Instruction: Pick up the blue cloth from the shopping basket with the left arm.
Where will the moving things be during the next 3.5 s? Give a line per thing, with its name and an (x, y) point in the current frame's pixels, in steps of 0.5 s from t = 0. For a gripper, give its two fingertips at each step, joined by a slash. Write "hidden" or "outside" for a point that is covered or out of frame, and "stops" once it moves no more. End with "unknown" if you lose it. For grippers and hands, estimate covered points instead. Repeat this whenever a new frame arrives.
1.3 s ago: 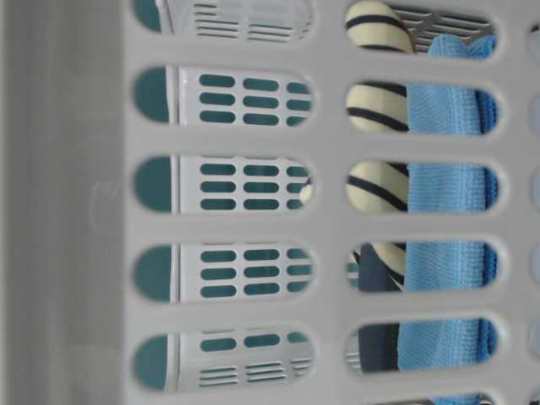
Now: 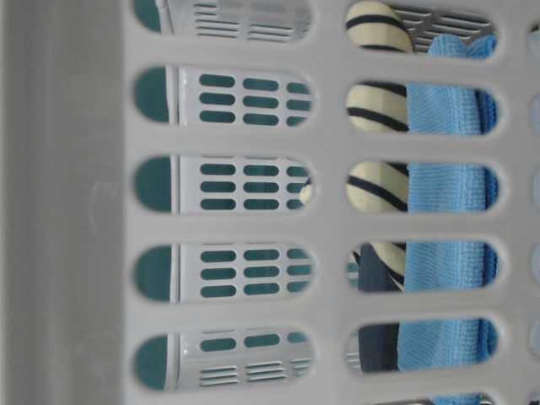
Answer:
gripper: outside (405, 192)/(337, 262) (433, 194)/(383, 255) (479, 196)/(459, 245) outside outside outside outside

